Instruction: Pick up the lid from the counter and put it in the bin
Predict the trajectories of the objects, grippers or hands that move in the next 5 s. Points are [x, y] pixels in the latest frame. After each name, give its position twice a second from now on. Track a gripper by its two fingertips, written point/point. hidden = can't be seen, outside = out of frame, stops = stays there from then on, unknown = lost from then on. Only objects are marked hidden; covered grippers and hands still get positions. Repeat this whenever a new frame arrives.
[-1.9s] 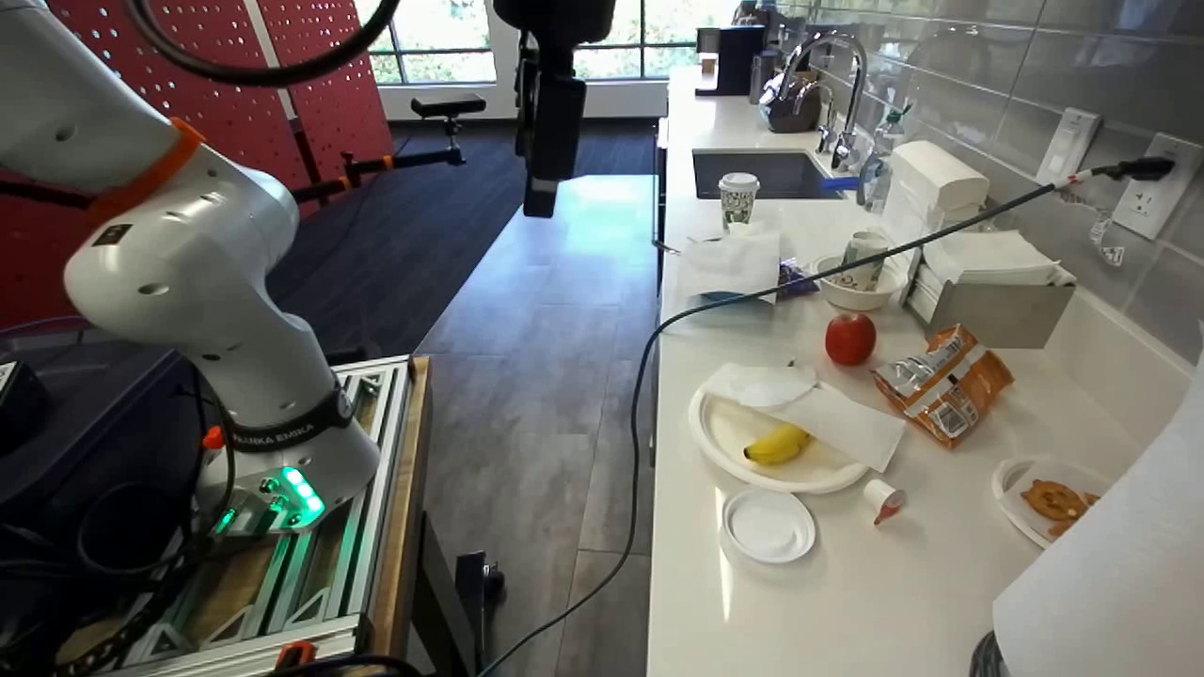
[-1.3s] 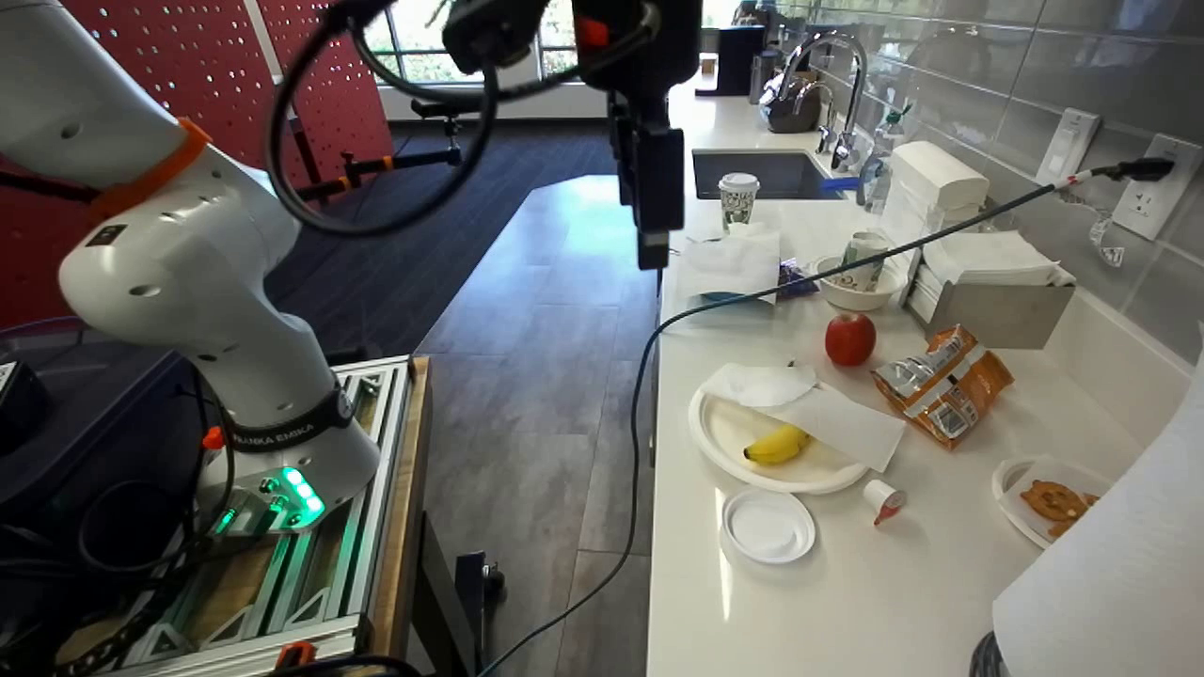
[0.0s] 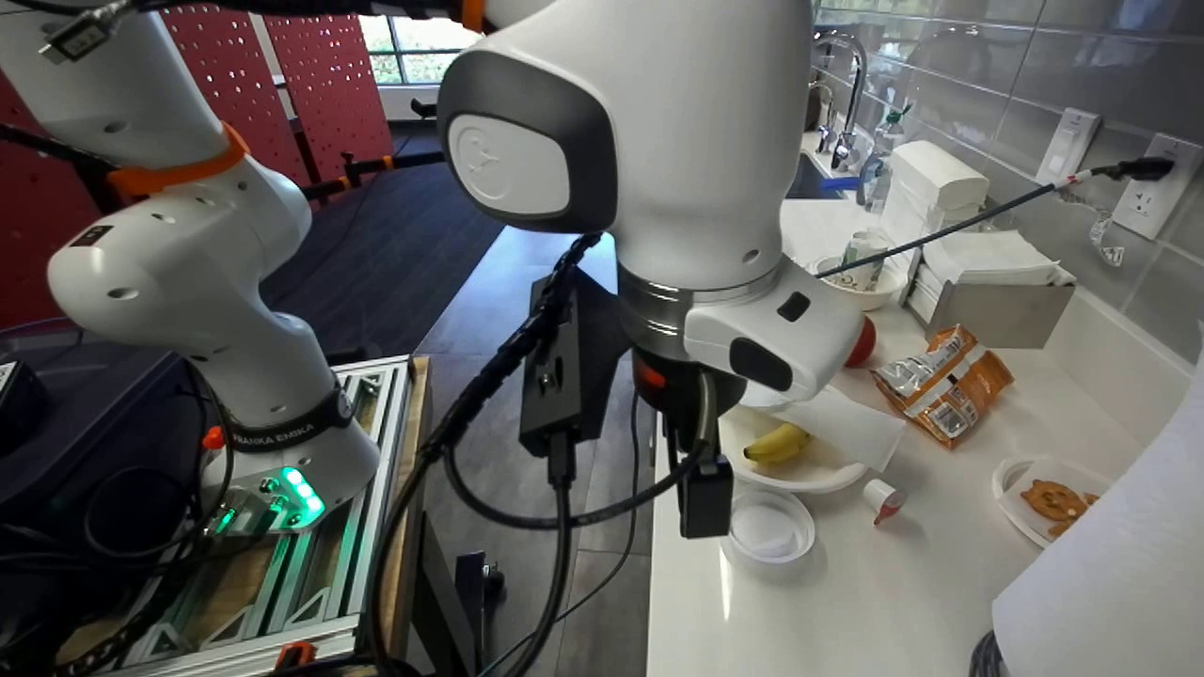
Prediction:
white round plastic lid: [768, 527] [768, 527] [768, 527] [770, 527] hidden hidden hidden [568, 594] [559, 630] [574, 665] hidden
gripper: [691, 529]/[671, 439] [753, 572]/[720, 486] [760, 588]/[737, 534] [778, 593]/[762, 552] [774, 581]/[769, 570] [680, 591]/[680, 589] [574, 619]/[575, 616] [553, 640]/[554, 637] [545, 673]/[546, 671] outside outside

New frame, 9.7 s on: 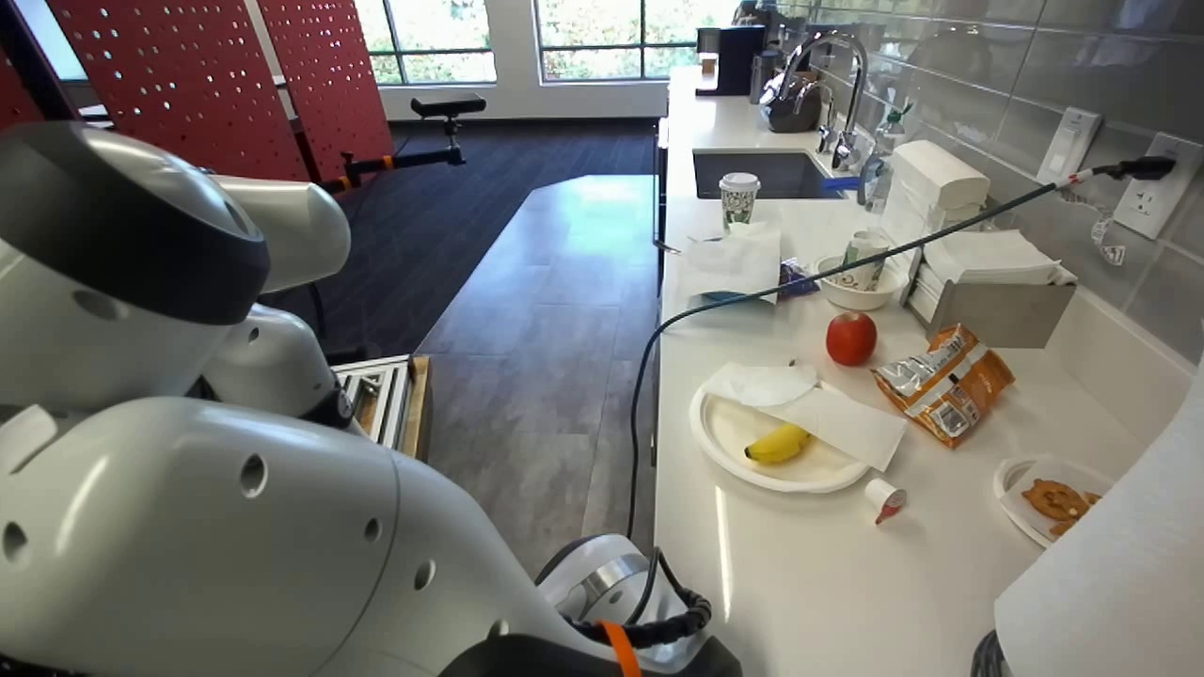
gripper: outside outside outside outside outside outside/[604, 636] outside/[596, 664] outside outside/[582, 660] [536, 649]/[561, 577] [535, 538]/[561, 486]

